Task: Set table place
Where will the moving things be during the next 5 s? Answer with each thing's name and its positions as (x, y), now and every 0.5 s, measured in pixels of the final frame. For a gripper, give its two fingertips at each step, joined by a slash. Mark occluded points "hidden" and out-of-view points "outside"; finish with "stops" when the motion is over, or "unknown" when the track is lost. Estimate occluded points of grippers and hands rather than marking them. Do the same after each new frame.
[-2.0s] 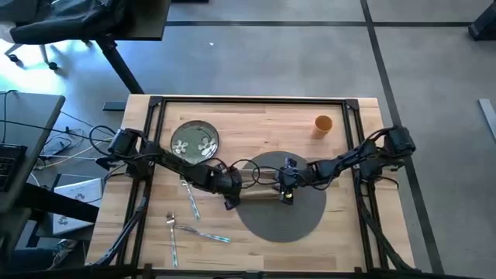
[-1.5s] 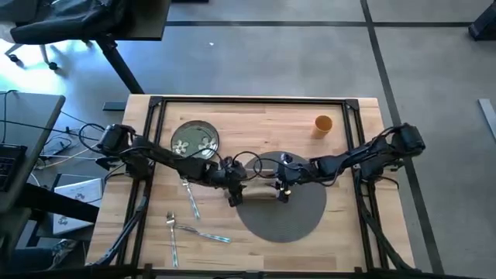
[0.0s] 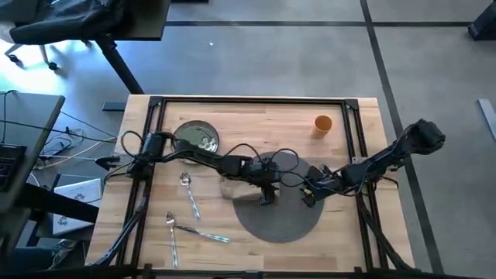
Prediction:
folded beige napkin: (248, 188) (244, 181) (241, 173) (239, 168) (237, 167) (231, 172) (225, 184) (220, 192) stops
round gray placemat: (278, 197) (277, 193) (276, 189) (275, 187) (275, 187) (276, 188) (278, 191) (281, 192) stops
left gripper: (270, 188)/(272, 184) (266, 178)/(266, 174) (261, 167)/(259, 164) (249, 166)/(249, 160) (234, 173)/(238, 165) (228, 177)/(231, 172) (218, 189)/(221, 185) (215, 197)/(219, 189) (212, 205)/(218, 197) (185, 233)/(198, 224) (169, 245)/(184, 238)

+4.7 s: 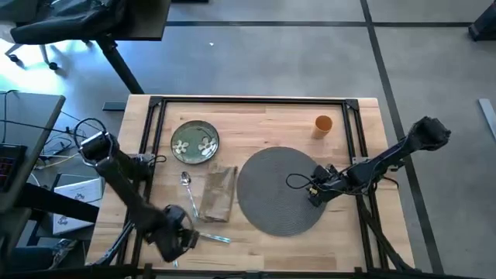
silver fork: (173, 239) (173, 239) (171, 240) (180, 236) (212, 218) (245, 205) (262, 202) (264, 199) (267, 189) (273, 173) (272, 172)
left gripper: (170, 247)/(187, 237) (168, 244)/(182, 239) (168, 242)/(176, 240) (179, 235)/(183, 234) (215, 218)/(218, 215) (254, 206)/(254, 203) (268, 202)/(269, 199) (269, 198)/(270, 195) (267, 194)/(267, 189) (265, 184)/(264, 175) (270, 184)/(269, 172)
right gripper: (310, 195)/(308, 192) (310, 195)/(308, 192) (310, 195)/(308, 192) (305, 195)/(305, 189) (291, 192)/(292, 182) (278, 187)/(275, 175) (274, 190)/(266, 178) (269, 194)/(263, 187) (267, 185)/(266, 182) (270, 173)/(268, 170) (269, 172)/(268, 169)

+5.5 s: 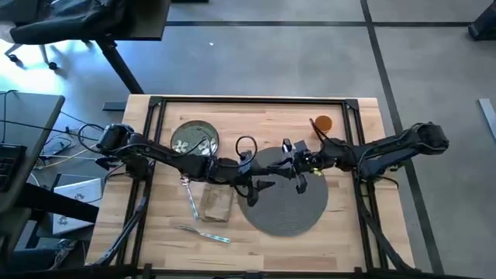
silver fork: (270, 171) (265, 172) (239, 180) (218, 187) (215, 189) (214, 191) (214, 192) (213, 194) (213, 195) (216, 192) (218, 190)
left gripper: (275, 184)/(273, 169) (266, 180)/(266, 175) (237, 188)/(237, 185) (215, 194)/(217, 192) (211, 196)/(214, 194) (210, 197)/(213, 195) (209, 196)/(214, 193) (206, 196)/(214, 190) (208, 201)/(215, 195) (217, 198)/(222, 193) (223, 193)/(226, 188)
right gripper: (269, 171)/(267, 168) (273, 168)/(271, 163) (284, 174)/(283, 167) (288, 179)/(287, 172) (287, 176)/(287, 169) (286, 174)/(287, 167) (286, 176)/(287, 170) stops

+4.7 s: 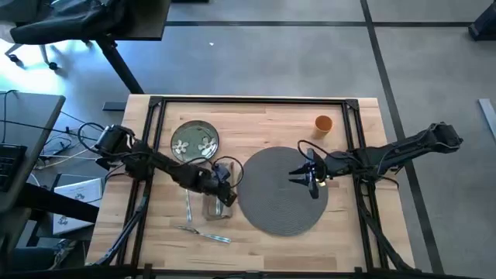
silver spoon: (188, 198) (188, 198) (188, 198) (188, 198) (188, 198) (188, 198) (188, 198) (188, 198) (189, 198) (218, 189) (259, 183)
left gripper: (222, 195)/(226, 190) (224, 192)/(227, 187) (225, 189)/(228, 184) (224, 187)/(227, 181) (218, 187)/(222, 180) (209, 188)/(214, 182) (199, 191)/(204, 187) (189, 194)/(194, 192) (188, 195)/(192, 193) (218, 188)/(220, 186) (259, 183)/(260, 180)

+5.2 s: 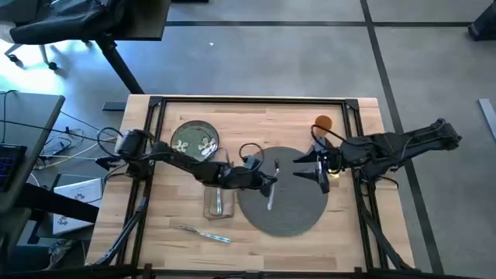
silver spoon: (274, 183) (282, 182) (283, 177) (284, 172) (289, 170) (298, 174) (313, 185) (313, 187) (313, 190) stops
left gripper: (275, 182)/(276, 179) (285, 180)/(285, 177) (285, 175)/(286, 172) (286, 170)/(287, 167) (286, 172)/(287, 166) (281, 175)/(281, 166) (267, 179)/(267, 169) (270, 181)/(270, 173) (274, 183)/(273, 177) (277, 185)/(276, 180) (277, 186)/(276, 180)
right gripper: (293, 174)/(293, 161) (294, 175)/(295, 164) (288, 177)/(291, 167) (282, 178)/(286, 170) (285, 176)/(288, 172) (294, 179)/(295, 177) (310, 190)/(311, 187) stops

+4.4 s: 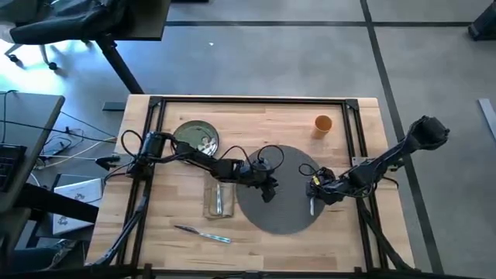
silver spoon: (312, 191) (312, 192) (312, 193) (312, 193) (314, 194) (314, 195) (310, 197) (311, 203) (310, 207) (310, 202) (311, 191)
left gripper: (277, 185)/(276, 180) (277, 186)/(276, 180) (278, 186)/(276, 180) (278, 187)/(277, 181) (278, 187)/(277, 181) (285, 185)/(283, 178) (293, 185)/(291, 175) (290, 191)/(292, 180) (293, 191)/(296, 185) (294, 186)/(295, 183) (293, 176)/(294, 173)
right gripper: (310, 193)/(312, 190) (310, 193)/(312, 190) (310, 193)/(312, 190) (310, 193)/(312, 191) (311, 193)/(314, 191) (307, 191)/(309, 189) (301, 191)/(302, 187) (302, 197)/(303, 194) (300, 200)/(300, 197) (304, 193)/(304, 188) (324, 178)/(325, 167)

